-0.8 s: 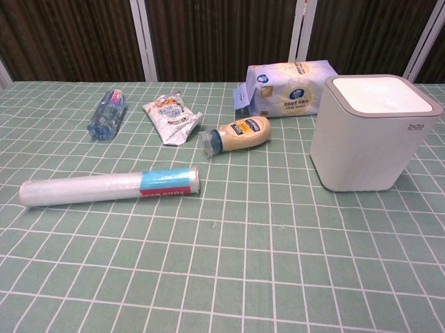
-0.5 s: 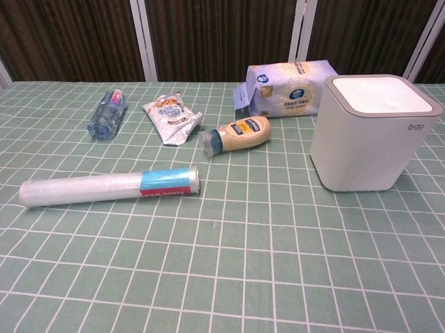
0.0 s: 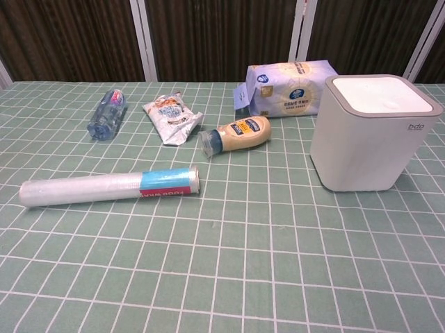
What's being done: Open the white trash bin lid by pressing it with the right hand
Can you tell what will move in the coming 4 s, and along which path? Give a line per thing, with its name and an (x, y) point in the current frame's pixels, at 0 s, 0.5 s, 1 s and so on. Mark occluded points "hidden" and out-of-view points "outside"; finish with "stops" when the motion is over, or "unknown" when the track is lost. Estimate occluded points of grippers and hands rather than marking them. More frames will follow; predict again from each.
white trash bin with hinged lid: (371, 130) (371, 130) (371, 130) (372, 131) (373, 131) (372, 129) (371, 122) (371, 113) (371, 113)

